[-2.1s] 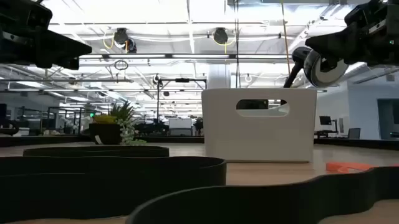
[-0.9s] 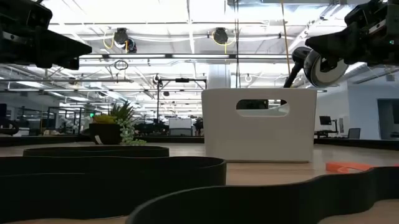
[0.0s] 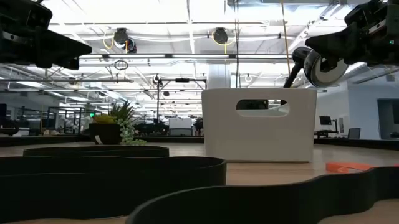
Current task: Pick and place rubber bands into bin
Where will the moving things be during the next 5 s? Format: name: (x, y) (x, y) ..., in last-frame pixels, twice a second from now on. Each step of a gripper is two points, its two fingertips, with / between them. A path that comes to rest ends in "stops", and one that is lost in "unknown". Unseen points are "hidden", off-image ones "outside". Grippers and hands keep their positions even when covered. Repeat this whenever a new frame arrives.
robot's left gripper: (90, 49)/(88, 49) (90, 49)/(88, 49) (90, 49)/(88, 49) (90, 49)/(88, 49) (90, 49)/(88, 49) (91, 43)/(88, 42) (92, 40)/(90, 39) (91, 44)/(89, 43) (89, 41)/(88, 41) (93, 44)/(91, 43) (93, 39)/(91, 38)
robot's right gripper: (303, 49)/(303, 49) (303, 49)/(303, 49) (303, 49)/(303, 49) (303, 49)/(303, 49) (303, 49)/(303, 49) (303, 49)/(303, 49) (303, 47)/(303, 47) (299, 26)/(299, 26) (294, 23)/(294, 23) (330, 44)/(316, 48) outside/(385, 105)

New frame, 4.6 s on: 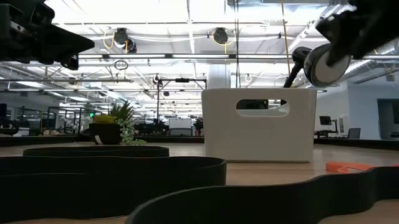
orange rubber band: hidden hidden hidden hidden hidden (384, 93) (336, 98) (287, 103) (248, 107) hidden hidden
robot's left gripper: (93, 44)/(91, 43) (93, 39)/(91, 38) (93, 38)/(91, 36) (93, 37)/(91, 36) (93, 37)/(91, 36) (93, 35)/(91, 34) (93, 35)/(91, 34) (93, 35)/(91, 34) (93, 36)/(92, 35) (94, 38)/(93, 37) (97, 46)/(96, 45)
robot's right gripper: (347, 55)/(326, 61) outside outside outside outside (372, 79)/(372, 79) (283, 30)/(283, 30) (242, 86)/(242, 86) (243, 94)/(240, 93) (261, 23)/(258, 26) (303, 8)/(303, 8)

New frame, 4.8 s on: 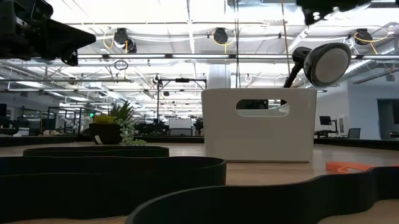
black rubber band: (96, 152) (96, 152) (96, 152) (96, 152) (96, 152) (94, 152) (97, 135) (118, 53) (142, 10) (173, 25) (203, 41)
robot's left gripper: (95, 39)/(93, 38) (96, 38)/(95, 36) (119, 26)/(119, 25) (146, 108)/(143, 107) (141, 147)/(129, 148) (137, 160)/(134, 162) (147, 115)/(147, 115) (149, 21)/(149, 20) outside (114, 19)/(114, 19) outside
robot's right gripper: outside (308, 31)/(308, 31) (310, 39)/(310, 39) (310, 41)/(310, 41) (307, 44)/(307, 44) (307, 45)/(307, 45) (307, 44)/(307, 44) (307, 43)/(307, 43) (307, 42)/(307, 42) (307, 42)/(307, 42) (305, 34)/(305, 34)

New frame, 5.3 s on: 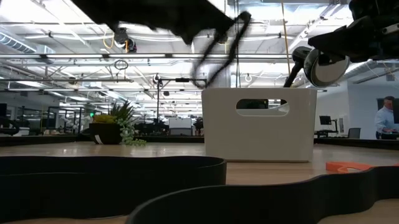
black rubber band: (221, 50) (269, 87) hidden hidden hidden hidden hidden hidden hidden hidden hidden
robot's left gripper: (232, 22)/(232, 22) (267, 63)/(267, 63) (258, 68)/(260, 62) (189, 2)/(187, 0) (132, 25)/(132, 25) (126, 25)/(125, 24) stops
robot's right gripper: (306, 35)/(306, 35) (306, 36)/(306, 36) (306, 36)/(306, 36) (306, 38)/(306, 38) (306, 40)/(306, 40) (305, 42)/(302, 44) outside/(339, 13) outside outside outside (382, 11)/(382, 12)

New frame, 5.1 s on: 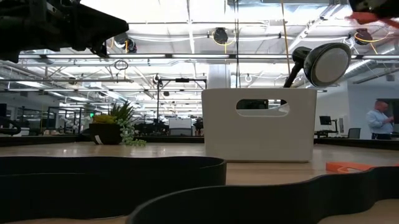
orange rubber band: (375, 20) (353, 46) hidden hidden hidden hidden hidden hidden hidden hidden hidden
orange rubber band: (375, 20) (353, 46) hidden hidden hidden hidden hidden hidden hidden hidden hidden
robot's left gripper: (127, 24)/(125, 22) (127, 24)/(125, 22) (127, 24)/(125, 22) (127, 25)/(125, 23) (127, 25)/(125, 23) (127, 31)/(125, 29) (129, 32)/(127, 30) (129, 41)/(128, 40) (141, 39)/(141, 39) (115, 18)/(108, 11) (86, 125)/(34, 103)
robot's right gripper: (366, 8)/(366, 8) (343, 66)/(343, 66) (301, 15)/(301, 15) (257, 58)/(257, 58) (259, 72)/(255, 74) (270, 35)/(264, 39) (303, 37)/(303, 37) (307, 38)/(307, 38) (307, 39)/(307, 39) (307, 41)/(307, 41) (307, 42)/(307, 42)

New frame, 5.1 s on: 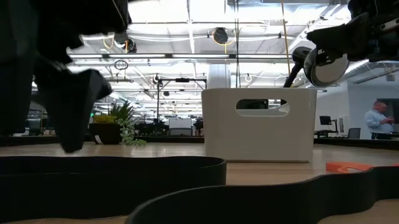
black rubber band: (103, 185) (103, 185) (103, 185) (104, 184) (104, 92) (100, 73) (102, 86) (142, 73) (214, 61) (250, 97) hidden
robot's left gripper: (80, 139)/(21, 118) (98, 163)/(53, 148) (97, 200)/(62, 214) (83, 192)/(81, 192) outside (109, 2)/(109, 2) (99, 59)/(99, 59) (131, 50)/(131, 50) (218, 23)/(218, 23) (246, 76)/(246, 76) (244, 80)/(246, 75)

